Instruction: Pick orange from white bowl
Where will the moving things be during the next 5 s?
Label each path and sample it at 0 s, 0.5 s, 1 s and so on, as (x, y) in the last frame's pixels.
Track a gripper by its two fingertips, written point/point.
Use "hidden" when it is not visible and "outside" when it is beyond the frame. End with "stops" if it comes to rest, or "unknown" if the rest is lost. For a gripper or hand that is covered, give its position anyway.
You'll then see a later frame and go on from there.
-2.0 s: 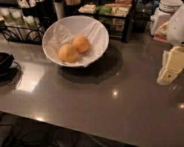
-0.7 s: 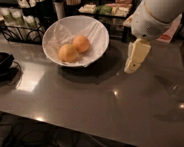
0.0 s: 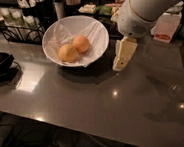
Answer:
robot gripper with cream fingers: (116, 69)/(112, 19) (106, 63)/(101, 15) (94, 55)/(87, 9) (87, 50)/(79, 8) (85, 48)/(76, 7) (84, 50)/(77, 11) (83, 52)/(78, 16) (83, 52)/(77, 18) (83, 52)/(75, 20) (80, 52)/(74, 23) (78, 52)/(70, 26)

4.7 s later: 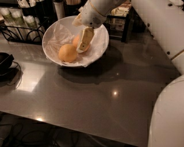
robot gripper with cream fingers: (79, 51)/(73, 24) (78, 53)/(69, 26) (76, 54)/(64, 28) (75, 56)/(64, 32) (75, 59)/(63, 35) (74, 61)/(63, 38) (74, 62)/(63, 40) (73, 62)/(62, 42) (72, 62)/(62, 43) (71, 61)/(63, 45) (71, 61)/(63, 45)

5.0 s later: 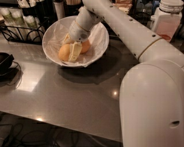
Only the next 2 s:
yellowish orange: (68, 53) (68, 52) (67, 50) (67, 47) (67, 43)
darker orange: (82, 45) (82, 45) (83, 46) (84, 48) (85, 49)
robot gripper with cream fingers: (71, 61)/(63, 45) (71, 61)/(63, 45) (71, 59)/(63, 42) (72, 55)/(62, 39) (72, 52)/(62, 35)

